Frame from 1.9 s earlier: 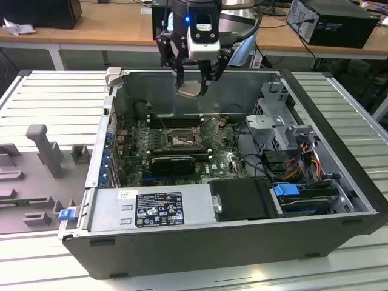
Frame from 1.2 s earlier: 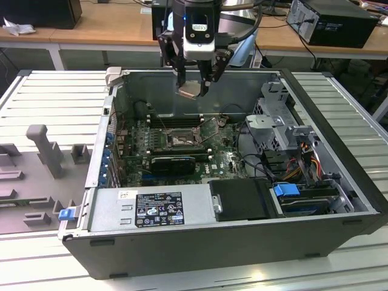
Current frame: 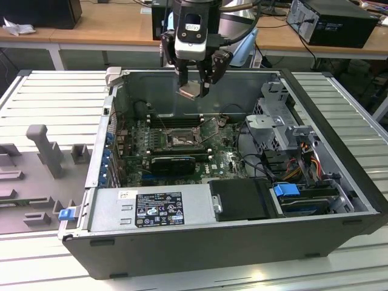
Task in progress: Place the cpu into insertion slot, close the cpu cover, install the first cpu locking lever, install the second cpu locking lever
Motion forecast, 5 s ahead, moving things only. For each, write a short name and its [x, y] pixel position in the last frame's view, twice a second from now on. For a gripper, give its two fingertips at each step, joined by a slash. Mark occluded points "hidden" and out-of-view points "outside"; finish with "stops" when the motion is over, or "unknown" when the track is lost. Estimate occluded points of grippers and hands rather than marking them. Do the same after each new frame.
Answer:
gripper: [202, 103]/[185, 94] [202, 104]/[186, 94] [202, 105]/[187, 94] [202, 105]/[187, 95] [202, 106]/[188, 95] [202, 107]/[189, 95] [202, 108]/[190, 95] [201, 109]/[191, 96] [201, 110]/[193, 97] [199, 112]/[195, 98] [198, 113]/[195, 100]

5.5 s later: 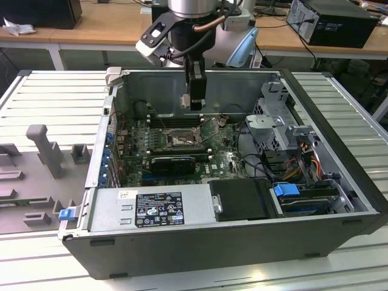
silver cpu chip: [193, 101] [192, 105] [192, 108] [191, 111] [190, 115] [189, 119] [187, 122] [186, 125] [185, 127] [185, 130] [185, 133]
gripper: [195, 118]/[193, 104] [195, 122]/[192, 108] [195, 125]/[192, 111] [195, 126]/[191, 113] [193, 131]/[189, 117] [191, 135]/[189, 121] [188, 137]/[186, 124] [188, 140]/[186, 127] [188, 142]/[185, 129] [187, 145]/[185, 132] [187, 147]/[184, 134]

